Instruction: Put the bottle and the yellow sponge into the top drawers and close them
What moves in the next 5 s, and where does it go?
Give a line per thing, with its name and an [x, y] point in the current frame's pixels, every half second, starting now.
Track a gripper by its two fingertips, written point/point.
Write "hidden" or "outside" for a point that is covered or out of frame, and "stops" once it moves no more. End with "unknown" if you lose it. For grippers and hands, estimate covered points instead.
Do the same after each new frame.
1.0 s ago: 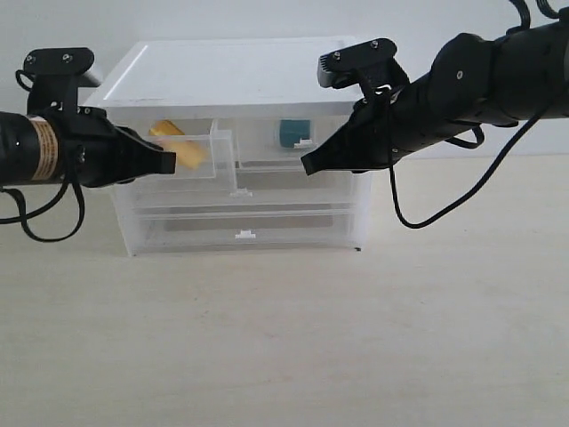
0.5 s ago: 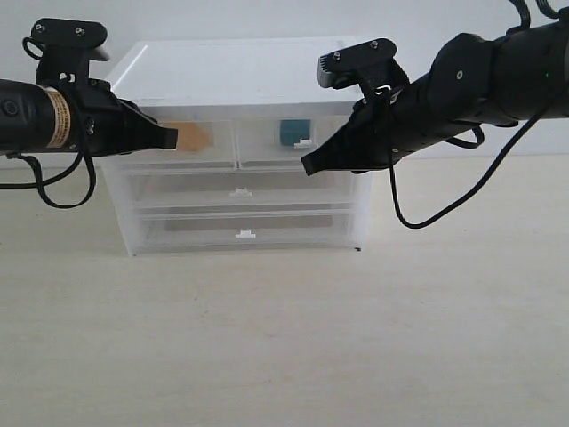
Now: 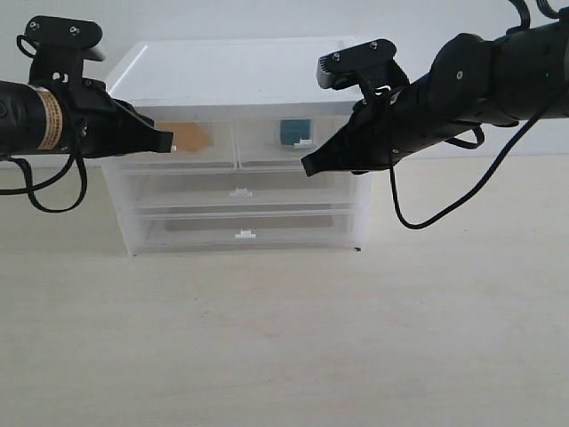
robot's left gripper: [152, 127]/[154, 127] [162, 155]/[165, 155] [155, 136]/[158, 137] [139, 125]/[142, 125] [27, 61]/[31, 61] outside outside outside outside outside outside
robot's right gripper: [335, 159]/[335, 159] [335, 160]/[335, 160] [335, 145]/[335, 145] [337, 147]/[337, 147] [370, 80]/[370, 80] outside outside stops

